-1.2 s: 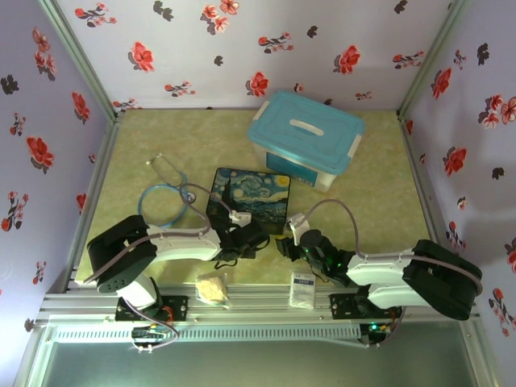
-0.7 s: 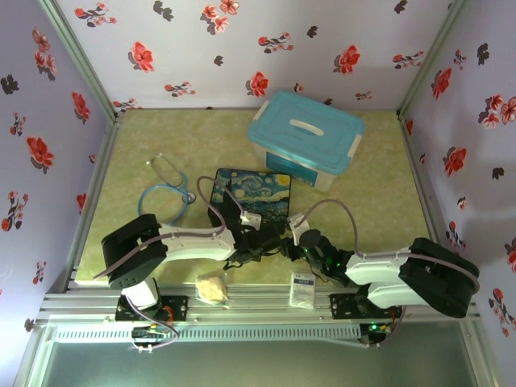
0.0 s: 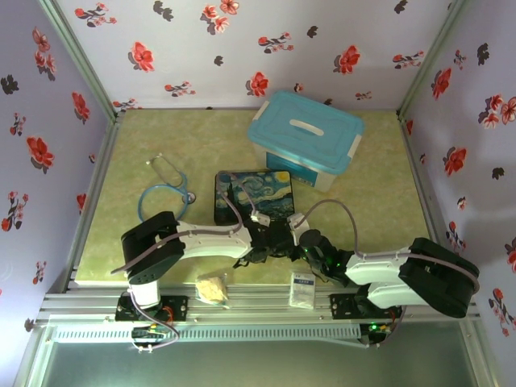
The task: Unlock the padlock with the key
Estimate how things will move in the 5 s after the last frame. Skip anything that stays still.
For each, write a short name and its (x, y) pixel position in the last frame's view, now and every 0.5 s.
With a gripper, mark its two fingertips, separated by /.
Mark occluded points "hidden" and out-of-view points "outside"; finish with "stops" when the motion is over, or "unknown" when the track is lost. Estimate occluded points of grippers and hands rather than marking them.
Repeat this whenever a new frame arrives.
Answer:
Starry Night tin box: (254, 202) (252, 204) (247, 205) (241, 207) (240, 207) (240, 207) (238, 207) (238, 207) (239, 207) (241, 206) (243, 204)
brass padlock: hidden hidden hidden hidden hidden (286, 232) (264, 242) (253, 247) stops
robot's left gripper: (246, 243)/(250, 244) (245, 244)/(249, 245) (249, 246)/(252, 247) (243, 246)/(250, 249) (250, 246)/(258, 249) (246, 237)/(257, 240) (222, 237)/(235, 236) (202, 229)/(220, 225) (195, 221)/(213, 214) (195, 219)/(214, 213) (199, 211)/(216, 207)
robot's right gripper: (279, 235)/(290, 229) (281, 234)/(292, 228) (281, 234)/(292, 228) (281, 234)/(292, 228) (281, 234)/(292, 228) (278, 227)/(291, 223) (262, 239)/(273, 237) (253, 238)/(264, 236) (251, 240)/(258, 239) stops

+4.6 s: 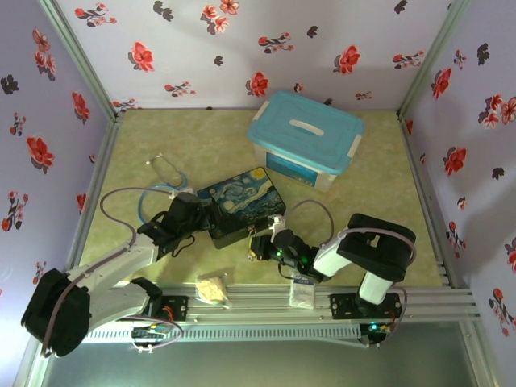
Starry Night tin box: (241, 206) (243, 204) (244, 202) (245, 201) (244, 200) (244, 200) (244, 200) (245, 198) stops
brass padlock: (252, 246) (253, 243) (252, 239) (253, 235) (255, 232) (267, 228) (279, 225) (307, 230) (321, 238) (318, 245) (318, 245)
small metal key: (250, 258) (248, 255) (246, 251) (245, 246) (246, 241) (257, 236) (268, 233) (298, 238) (316, 247) (318, 257) (318, 257)
robot's left gripper: (197, 216)/(215, 211) (201, 210)/(217, 205) (202, 207)/(218, 203) (203, 205)/(217, 201) (203, 204)/(215, 200) (201, 203)/(213, 199) (199, 201)/(211, 197) (202, 192)/(214, 188) (204, 180)/(217, 176) (199, 181)/(217, 176) (160, 163)/(187, 154)
robot's right gripper: (251, 239)/(253, 239) (253, 236)/(254, 236) (254, 234)/(254, 234) (256, 230)/(256, 230) (258, 227)/(259, 228) (267, 222)/(267, 223) (278, 223)/(279, 224) (308, 216)/(308, 216) (326, 240)/(326, 240) (316, 239)/(318, 239) (312, 210)/(337, 215)

